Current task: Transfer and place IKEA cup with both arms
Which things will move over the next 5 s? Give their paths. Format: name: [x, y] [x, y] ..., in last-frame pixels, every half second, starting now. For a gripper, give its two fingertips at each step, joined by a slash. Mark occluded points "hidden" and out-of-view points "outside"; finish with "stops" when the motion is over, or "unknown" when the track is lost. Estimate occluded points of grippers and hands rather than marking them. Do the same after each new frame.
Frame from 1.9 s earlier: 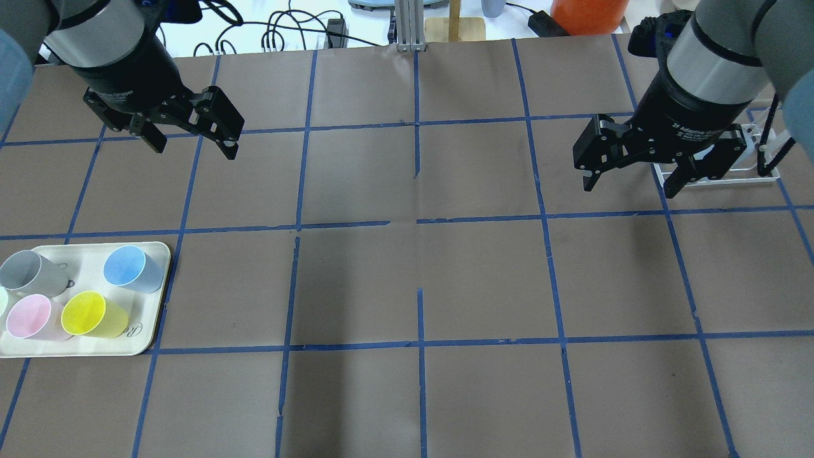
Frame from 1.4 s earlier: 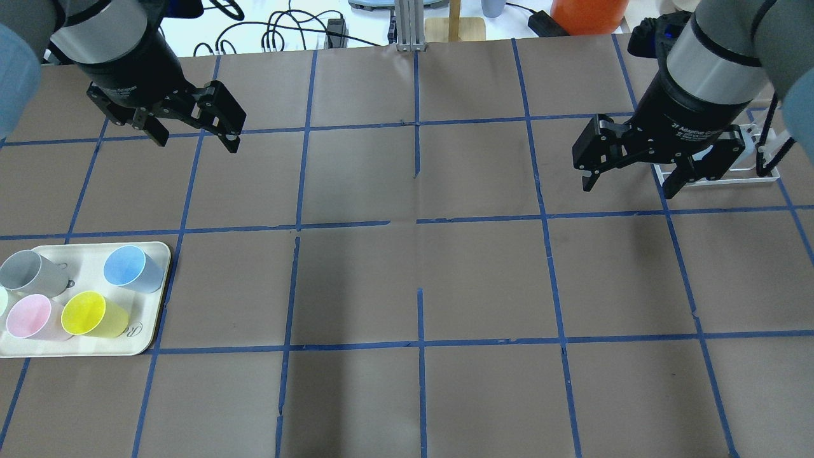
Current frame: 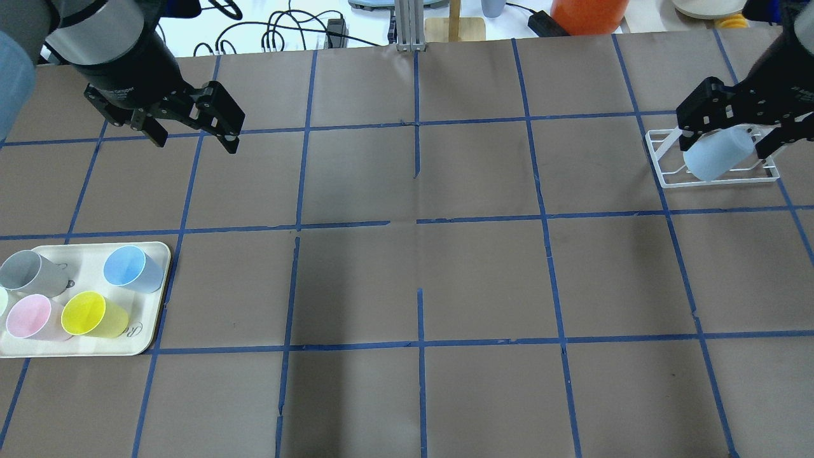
robot's right gripper: [684, 145]/[756, 153] [746, 137]/[812, 137] [746, 130]/[800, 127] [729, 136]/[774, 133] [720, 143]/[762, 139] [718, 145]/[760, 140] [715, 148]/[755, 144] [712, 151]/[753, 147] stops

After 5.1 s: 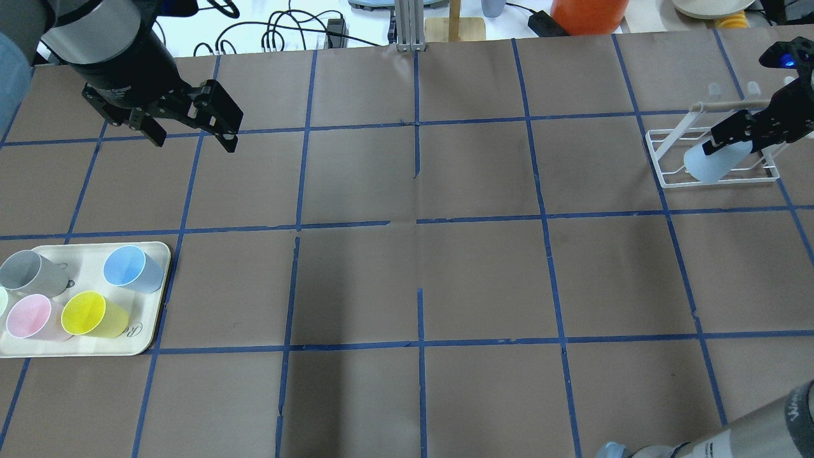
light blue cup: [717, 155] [719, 153] [722, 151] [744, 145] [765, 138] [758, 133] [548, 97] [439, 75] [375, 69] [365, 63] [349, 63]
robot's left gripper: [165, 141]/[231, 146] [165, 141]/[231, 146] [165, 141]/[231, 146] [165, 141]/[231, 146] [164, 140]/[229, 144] [163, 140]/[229, 144] [163, 137]/[227, 136] [206, 150]/[247, 125] [276, 106]/[285, 65] [286, 51]/outside [296, 56]/[280, 11]
robot's right gripper: [708, 149]/[748, 149] [713, 149]/[743, 149] [720, 144]/[749, 144] [744, 131]/[776, 131] [768, 127]/[804, 127] [703, 112]/[736, 112] [544, 85]/[573, 97] [439, 50]/[462, 86] [382, 40]/[399, 91] [375, 34]/[389, 90] [369, 22]/[380, 82]

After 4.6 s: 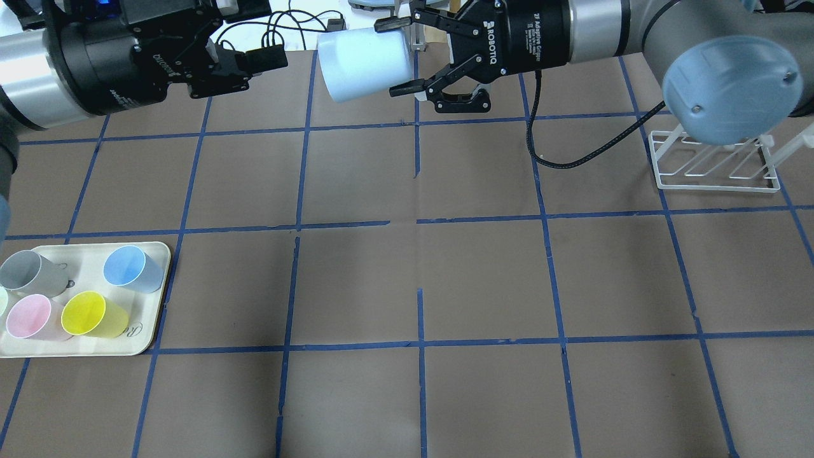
light blue cup: [364, 62] [347, 64] [331, 65] [330, 65] [329, 66] [328, 66] [312, 73] [272, 91] [152, 136] [69, 182] [43, 212]
robot's left gripper: [287, 51]/outside [297, 55]/[280, 9] [322, 58]/[306, 14] [334, 55]/[331, 38] [333, 49]/[333, 48] [333, 49]/[333, 47] [329, 58]/[329, 57] [277, 79]/[279, 77] [171, 133]/[173, 133] [92, 180]/[93, 180] [58, 211]/[59, 211]
robot's right gripper: [375, 32]/[388, 89] [366, 22]/[378, 82] [342, 32]/[356, 92] [340, 32]/[354, 94] [341, 32]/[355, 95] [347, 10]/[365, 102] outside/[389, 86] outside/[455, 83] [504, 68]/[534, 130] [543, 124]/[598, 162] [544, 153]/[612, 167]

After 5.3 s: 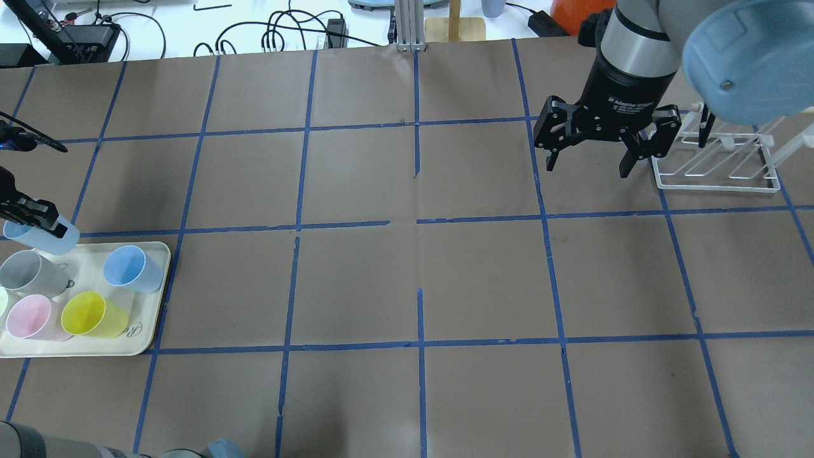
light blue cup: [42, 233] [62, 250] [80, 261] stops
robot's left gripper: [58, 231]/[60, 231] [78, 249]/[80, 249] [86, 257]/[92, 257] [50, 235]/[88, 237] [92, 147]/[144, 148] [189, 128]/[247, 136] [168, 133]/[228, 140] [156, 148]/[219, 155] stops
robot's right gripper: [552, 166]/[619, 173] [570, 177]/[635, 184] [582, 168]/[648, 177] [580, 168]/[647, 178] [578, 167]/[646, 176] stops

